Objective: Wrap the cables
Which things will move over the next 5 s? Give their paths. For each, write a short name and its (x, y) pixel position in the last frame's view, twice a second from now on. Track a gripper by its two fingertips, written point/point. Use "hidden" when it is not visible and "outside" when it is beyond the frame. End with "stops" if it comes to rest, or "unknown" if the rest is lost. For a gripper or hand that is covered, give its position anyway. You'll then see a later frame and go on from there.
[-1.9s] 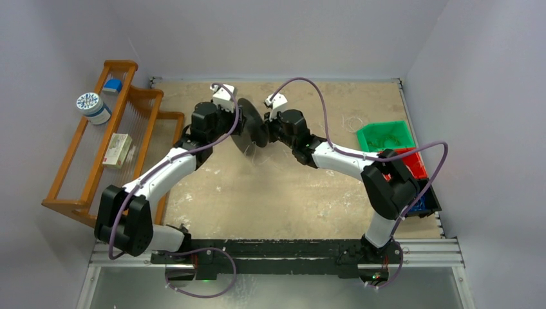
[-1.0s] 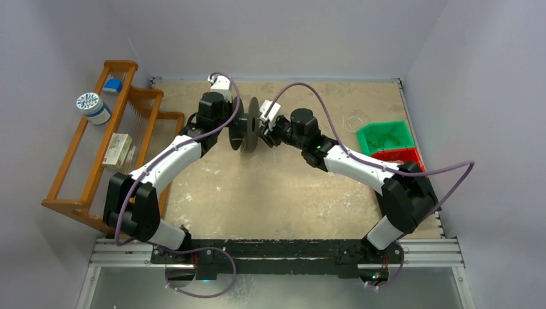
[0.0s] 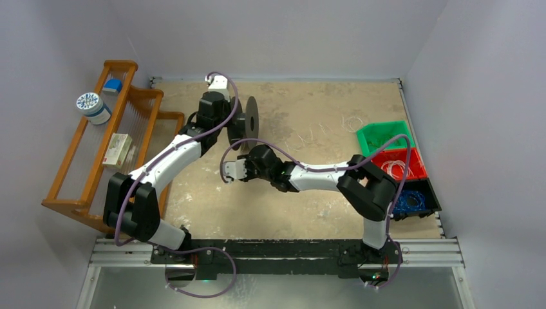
black cable spool: (243, 124) (239, 123) (238, 122) (238, 122) (237, 121) (237, 121) (237, 121) (237, 121) (238, 120) (241, 127) (249, 137)
robot's left gripper: (228, 112)/(229, 112) (225, 110)/(226, 110) (223, 108)/(224, 108) (224, 106)/(224, 106) (224, 106)/(224, 106) (224, 106)/(225, 106) (224, 106)/(225, 106) (226, 105)/(227, 105) (228, 104)/(228, 104) (239, 108)/(239, 108) (250, 118)/(251, 119)
robot's right gripper: (249, 163)/(248, 155) (255, 168)/(255, 168) (265, 180)/(265, 180) (267, 183)/(267, 183) (269, 186)/(269, 186) (270, 187)/(270, 187) (270, 190)/(270, 190) (268, 195)/(264, 182) (268, 171)/(265, 151) (270, 146)/(268, 127) (267, 144)/(263, 128)

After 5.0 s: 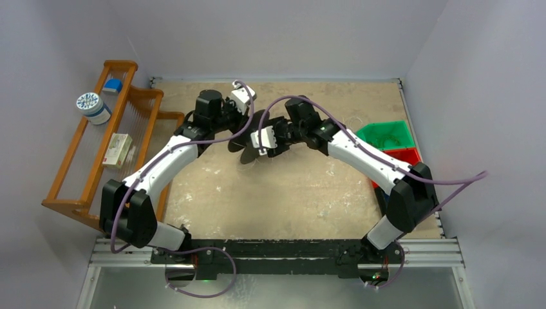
black cable spool: (249, 137) (252, 141) (256, 140) (259, 140) (261, 139) (263, 137) (263, 137) (263, 138) (265, 139) (264, 139) (242, 128)
robot's left gripper: (250, 118)/(251, 119) (252, 123)/(252, 124) (255, 126)/(257, 128) (248, 108)/(260, 122) (240, 107)/(250, 118) (241, 120)/(249, 130) (243, 126)/(250, 134) (247, 128)/(252, 133) (250, 129)/(251, 131) (250, 129)/(251, 130) (229, 118)/(230, 118)
robot's right gripper: (267, 144)/(263, 128) (265, 144)/(263, 136) (266, 145)/(266, 145) (274, 147)/(274, 147) (278, 145)/(278, 145) (280, 144)/(279, 144) (280, 144)/(280, 144) (280, 144)/(280, 144) (281, 140)/(281, 140) (282, 139)/(281, 127) (285, 110)/(294, 94)

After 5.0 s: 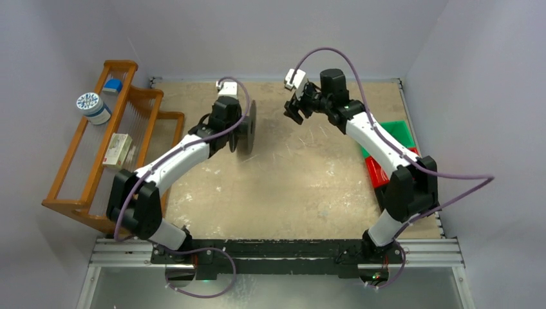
black cable spool: (242, 128) (233, 131) (233, 131) (235, 133) (235, 137) (234, 142) (233, 143) (233, 142) (236, 144) (236, 147) (239, 148)
thin white cable: (282, 144) (276, 146) (276, 147) (276, 148) (276, 150) (275, 151) (275, 152) (275, 153) (275, 154) (273, 154) (266, 158)
robot's left gripper: (230, 120)/(232, 120) (216, 118)/(217, 118) (216, 118)/(217, 118) (224, 120)/(225, 120) (215, 116)/(228, 114) (211, 113)/(225, 111) (217, 121)/(225, 121) (221, 125)/(223, 125) (228, 126)/(229, 126) (232, 126)/(233, 126) (240, 127)/(241, 128)
robot's right gripper: (284, 113)/(293, 96) (286, 112)/(296, 96) (282, 131)/(286, 112) (261, 121)/(268, 101) (244, 118)/(256, 98) (242, 118)/(252, 104) (241, 119)/(252, 105) (245, 118)/(257, 101) (255, 135)/(253, 110) (257, 148)/(247, 127) (252, 146)/(249, 141)

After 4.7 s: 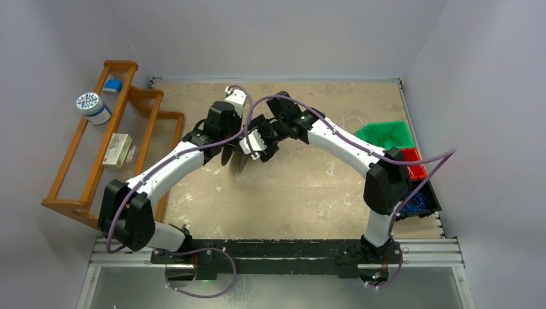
black cable spool: (236, 148) (240, 149) (244, 149) (247, 148) stops
thin white cable: (271, 155) (263, 159) (255, 163) (259, 161) stops
robot's left gripper: (234, 126)/(235, 126) (242, 128)/(243, 129) (235, 109)/(253, 119) (238, 120)/(250, 133) (236, 120)/(246, 133) (239, 118)/(247, 132) (242, 128)/(247, 140) (244, 131)/(247, 138) (246, 135)/(246, 136) (236, 123)/(241, 136) (245, 131)/(246, 145)
robot's right gripper: (256, 151)/(246, 132) (252, 148)/(252, 148) (256, 156)/(256, 156) (258, 151)/(258, 150) stops

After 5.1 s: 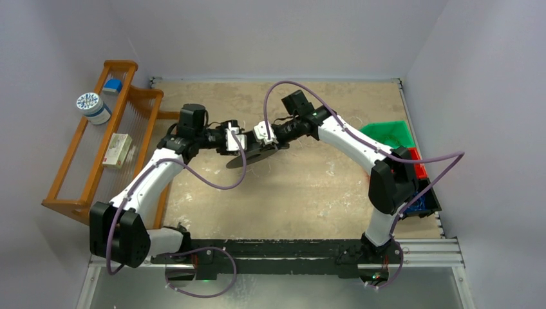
black cable spool: (250, 147) (250, 147) (250, 147) (250, 147) (250, 147) (250, 147) (250, 147) (249, 146) (246, 143) (241, 137) (231, 124)
thin white cable: (261, 160) (261, 160) (261, 160) (261, 160) (261, 160) (261, 160) (261, 160) (261, 159) (260, 157) (259, 154) (257, 146)
robot's left gripper: (245, 131)/(246, 145) (247, 127)/(247, 141) (246, 128)/(246, 138) (247, 130)/(248, 138) (246, 128)/(248, 139) (247, 126)/(250, 136) (247, 130)/(249, 137) (247, 132)/(248, 136) (247, 132)/(247, 133) (231, 124)/(232, 124) (218, 111)/(219, 111)
robot's right gripper: (260, 151)/(259, 150) (259, 150)/(259, 150) (259, 150)/(259, 150) (259, 150)/(259, 150) (259, 150)/(259, 150) (259, 150)/(259, 150) (259, 150)/(259, 150) (259, 150)/(259, 150) (259, 148)/(259, 148) (265, 143)/(263, 117) (264, 146)/(264, 120)

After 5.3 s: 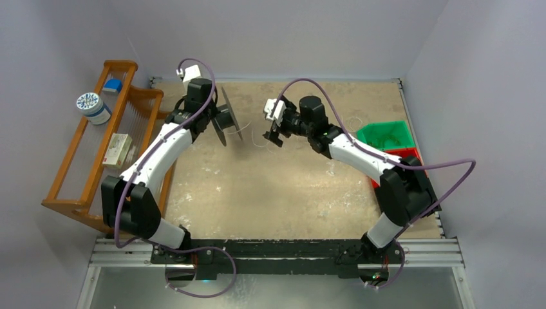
black cable spool: (226, 117) (228, 115) (235, 114) (236, 110) (239, 101) (240, 95) (241, 90) (240, 98) (237, 111) (236, 123) (234, 124)
thin white cable: (255, 136) (254, 137) (256, 141) (258, 142) (262, 137) (264, 133) (264, 132) (275, 131) (283, 123) (279, 123) (268, 143)
robot's left gripper: (209, 107)/(209, 107) (212, 105)/(213, 105) (221, 103)/(222, 103) (221, 99)/(222, 99) (219, 87)/(220, 87) (220, 84)/(220, 84) (219, 79)/(220, 79) (220, 85)/(221, 85) (222, 98)/(223, 98) (227, 109)/(228, 109) (220, 112)/(221, 112)
robot's right gripper: (264, 134)/(272, 110) (261, 126)/(269, 102) (253, 148)/(253, 127) (254, 142)/(255, 137) (263, 131)/(264, 128) (267, 142)/(269, 125) (267, 155)/(266, 137) (276, 134)/(276, 134) (278, 113)/(278, 113) (268, 108)/(268, 108) (243, 137)/(243, 137)

